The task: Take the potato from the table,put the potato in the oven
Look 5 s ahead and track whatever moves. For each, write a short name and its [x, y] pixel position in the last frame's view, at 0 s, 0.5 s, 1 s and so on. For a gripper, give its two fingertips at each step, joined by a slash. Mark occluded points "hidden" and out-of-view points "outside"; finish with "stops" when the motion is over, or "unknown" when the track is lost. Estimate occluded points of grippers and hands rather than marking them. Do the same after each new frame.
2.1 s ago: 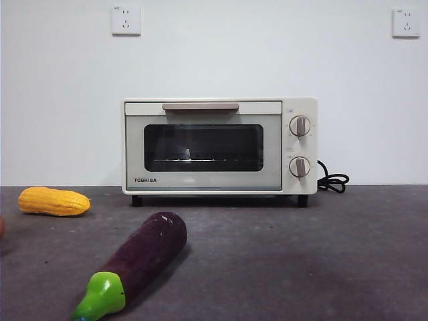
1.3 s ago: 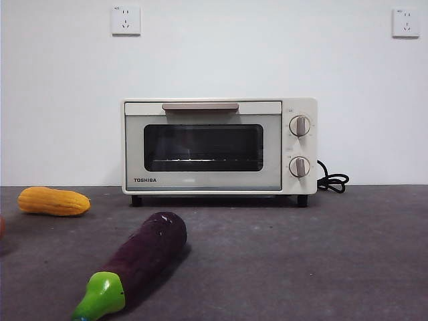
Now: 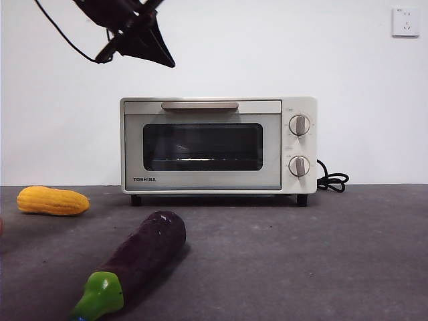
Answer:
oven door with glass window: [203, 146] [203, 146] [203, 146] [201, 148] [200, 154] [199, 163] [198, 179] [198, 193] stops
left gripper: [173, 67]/[175, 65] [184, 102]/[186, 101] [177, 105]/[180, 104] [175, 115]/[178, 114] [170, 129]/[174, 129] [159, 152]/[163, 151] [148, 162]/[152, 161] [148, 132]/[152, 131] outside outside outside

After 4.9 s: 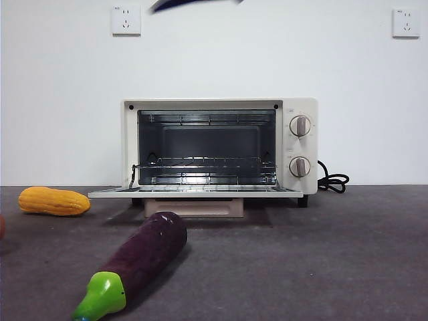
brown potato: [1, 228] [1, 228] [1, 228] [1, 228] hidden [8, 167] [138, 56] [191, 6] [253, 102] [228, 116] [213, 127]
right gripper: [80, 0]/[150, 11] [16, 9]/[96, 60] [4, 66]/[28, 118] [0, 118]/[1, 169] [0, 186]/[0, 217] [0, 160]/[17, 171] [114, 62]/[159, 56] outside [229, 114]/[277, 88] [207, 118]/[250, 114] [194, 126]/[233, 130]

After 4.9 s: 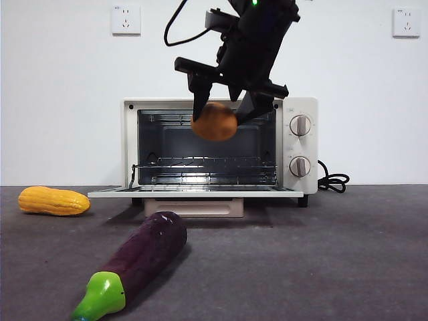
brown potato: [214, 122] [210, 139] [205, 148] stops
left gripper: outside outside outside outside outside [51, 14]/[56, 12] [70, 60]/[75, 58] [78, 144]/[82, 143] [64, 209]/[68, 208] [80, 233]/[84, 231] [87, 226]/[92, 225]
right gripper: [195, 121]/[235, 125] [192, 139]/[229, 143] [188, 147]/[223, 151] [183, 145]/[231, 152] [202, 73]/[253, 81] outside outside outside outside outside outside

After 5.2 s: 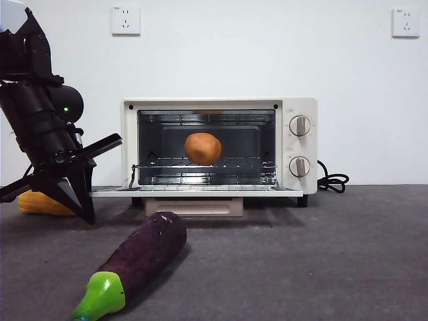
oven door with glass window: [199, 193] [201, 177] [202, 158] [203, 153] [203, 147] stops
brown potato: [203, 148] [204, 144] [205, 139] [205, 139] [205, 140] [205, 144] [200, 145] stops
left gripper: [90, 224]/[94, 223] [97, 193]/[101, 190] [107, 150]/[111, 148] [114, 145]/[117, 142] [125, 129]/[128, 126] [132, 111]/[135, 109] [135, 107]/[137, 104] [135, 85]/[137, 82] [117, 29]/[120, 27] outside outside

